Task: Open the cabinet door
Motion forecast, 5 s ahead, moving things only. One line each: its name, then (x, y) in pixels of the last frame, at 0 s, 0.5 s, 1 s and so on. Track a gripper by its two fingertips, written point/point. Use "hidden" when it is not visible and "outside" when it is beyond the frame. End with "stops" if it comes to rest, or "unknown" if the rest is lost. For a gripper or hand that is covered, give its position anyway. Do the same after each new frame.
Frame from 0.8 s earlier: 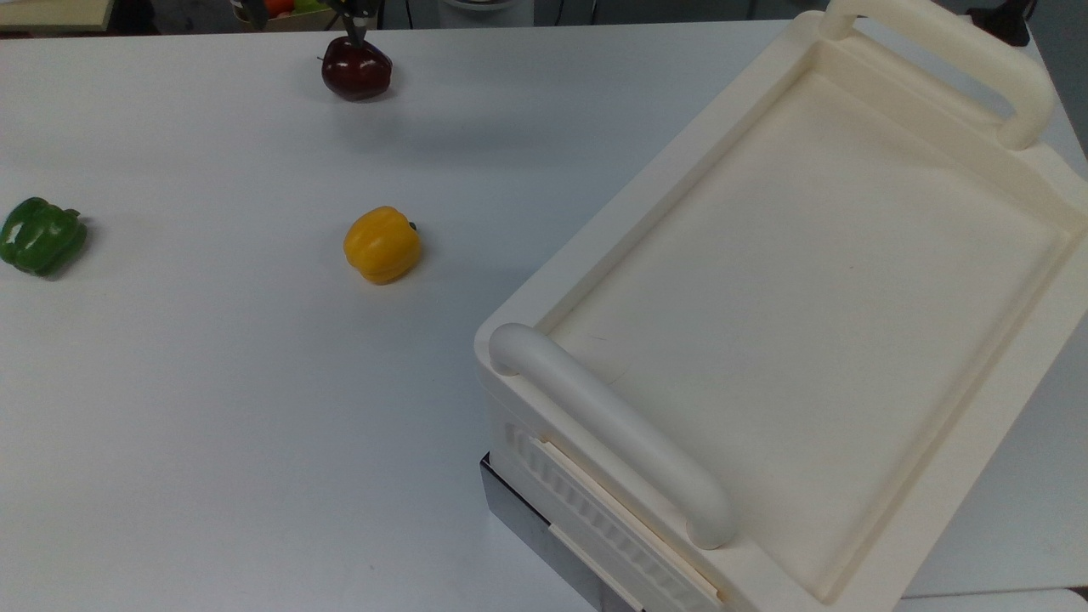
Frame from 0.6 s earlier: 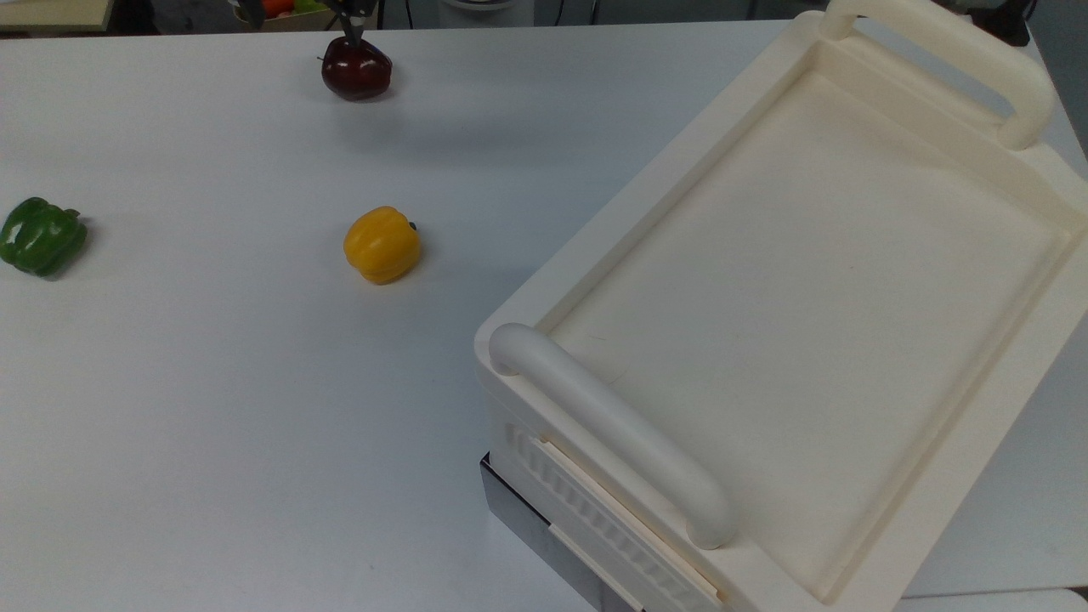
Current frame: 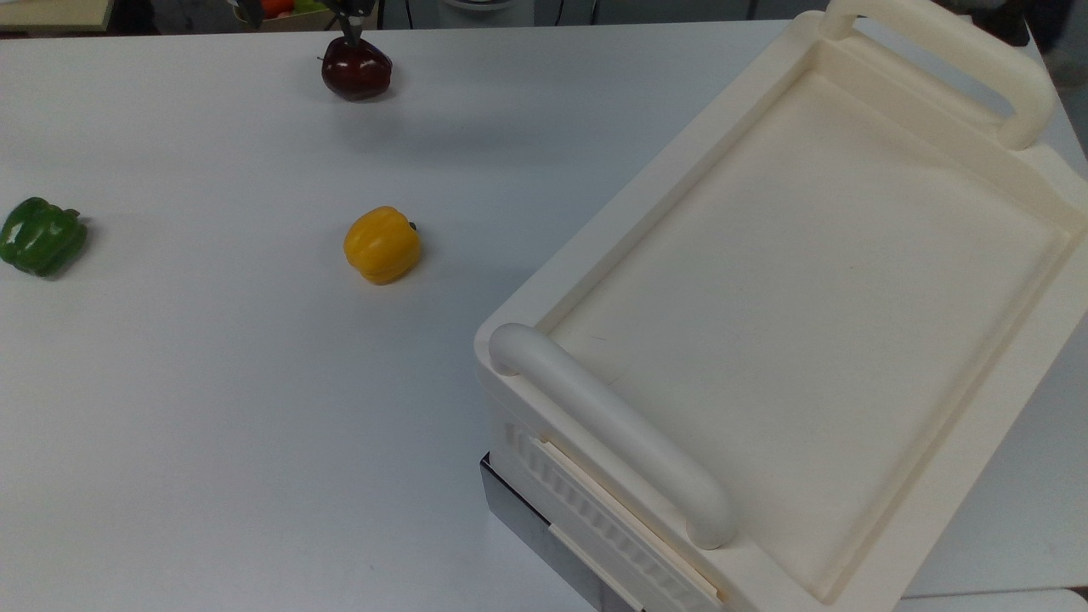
gripper: (268, 22)/(356, 38) (268, 22)/(357, 38) (269, 23)/(358, 39) (275, 39)/(363, 53) (303, 84)/(393, 80) (393, 108)/(488, 85) (509, 119)/(607, 84) (594, 137)/(684, 103) (628, 149)/(704, 122) (668, 163)/(736, 137) (702, 165)/(722, 157)

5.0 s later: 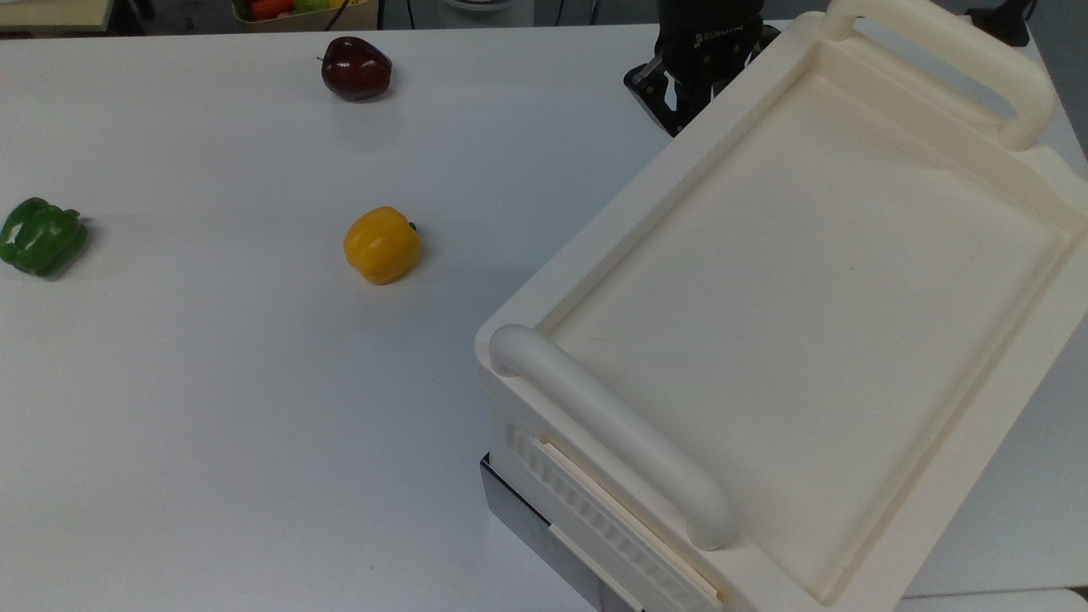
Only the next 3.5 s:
white cabinet door with copper handle: hidden hidden hidden (594, 175) (542, 167) (516, 167) (498, 168) (487, 169)
gripper: (702, 165)/(722, 157) (703, 165)/(720, 158) (681, 153)/(698, 145) (586, 117)/(597, 112) (412, 88)/(463, 76) (271, 30)/(367, 29) (233, 7)/(324, 25) (233, 4)/(324, 21)

